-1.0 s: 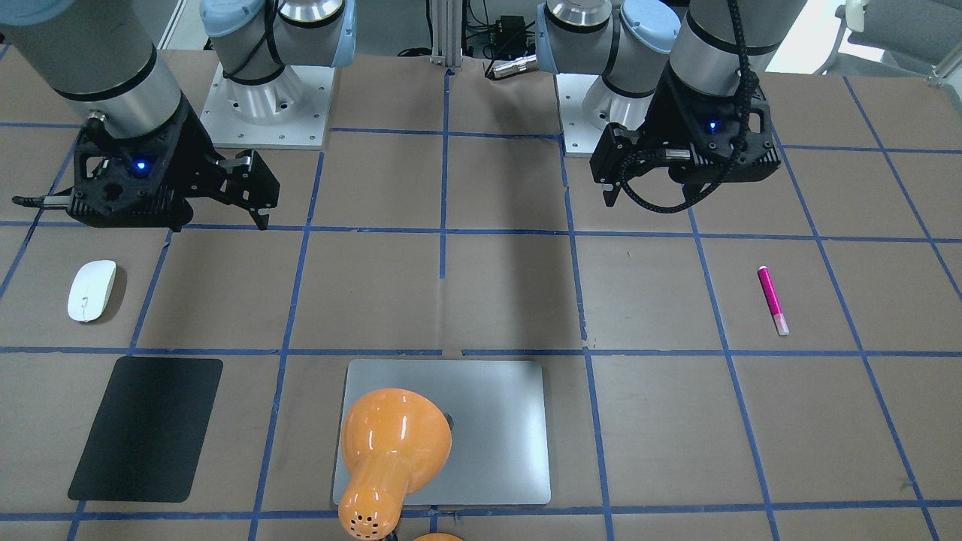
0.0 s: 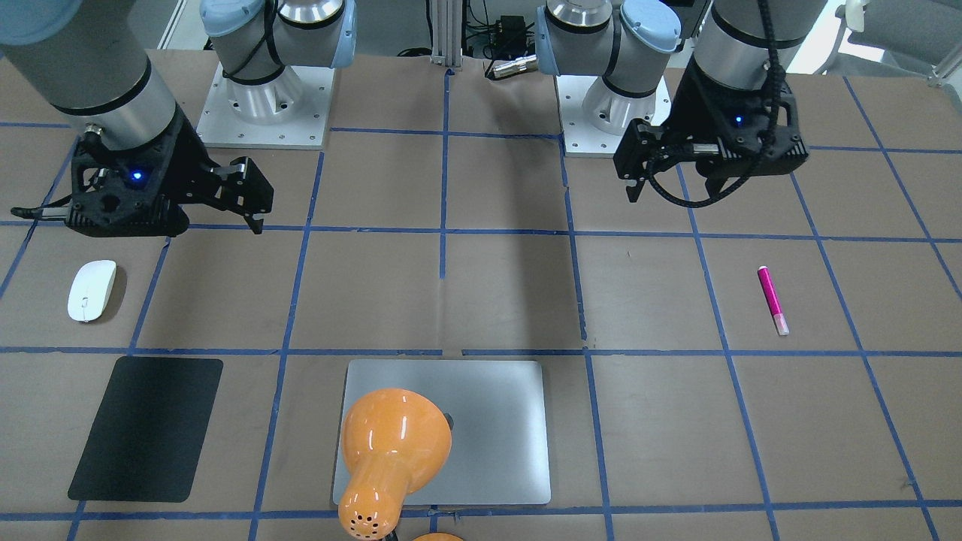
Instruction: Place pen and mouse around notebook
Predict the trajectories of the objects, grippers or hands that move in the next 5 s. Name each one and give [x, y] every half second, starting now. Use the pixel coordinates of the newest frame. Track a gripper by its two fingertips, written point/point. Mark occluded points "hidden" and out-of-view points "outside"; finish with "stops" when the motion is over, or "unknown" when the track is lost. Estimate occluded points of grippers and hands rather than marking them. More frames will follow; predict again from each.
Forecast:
white computer mouse: [92, 290] [92, 290] [92, 290] [91, 292] [90, 294] [89, 295] [80, 296] [80, 325] [99, 381] [117, 390] [135, 398]
pink pen: [773, 301] [773, 301] [773, 301] [773, 301] [773, 301] [777, 299] [759, 298] [680, 301] [560, 303] [519, 301] [478, 298]
robot's left gripper: [702, 192]/[630, 196] [805, 219]/[744, 225] [835, 284]/[782, 282] [805, 311]/[760, 308] [792, 315]/[762, 313] [784, 315]/[775, 315] [764, 314]/[755, 315] [654, 316]/[647, 321] [538, 303]/[533, 311] [476, 291]/[474, 300] [460, 295]/[458, 304]
robot's right gripper: [258, 226]/[181, 229] [145, 256]/[75, 261] [102, 276]/[39, 278] [105, 280]/[48, 284] [115, 283]/[61, 287] [115, 284]/[68, 288] [100, 286]/[64, 288] [86, 321]/[44, 323] [145, 389]/[104, 388] [169, 399]/[130, 398] [172, 395]/[112, 393]

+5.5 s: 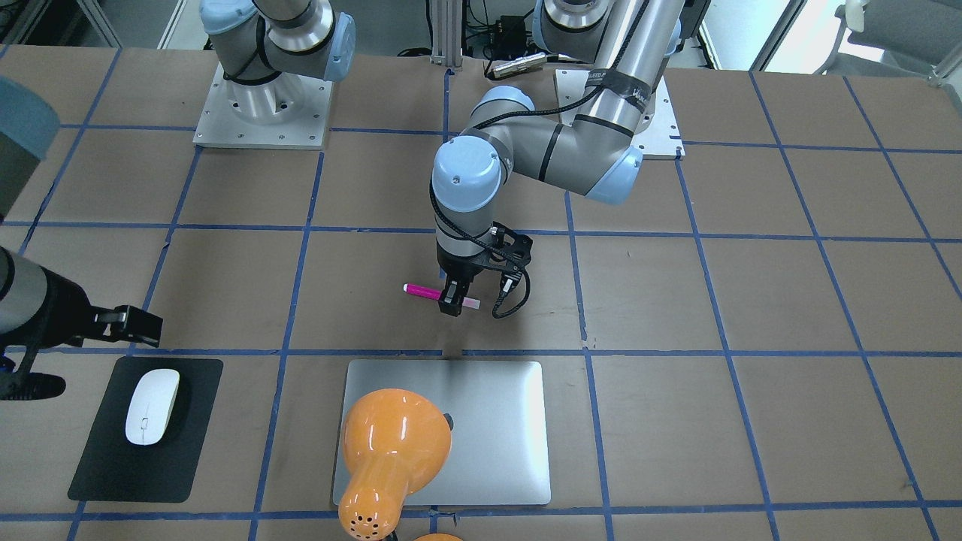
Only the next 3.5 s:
robot's left gripper: [467, 284]/[458, 308] [548, 232]/[502, 263] [652, 202]/[587, 209] [701, 197]/[632, 199] [703, 195]/[633, 197] stops
robot's right gripper: [158, 339]/[89, 338] [259, 209]/[181, 210] [286, 202]/[208, 204] [257, 214]/[180, 214] stops

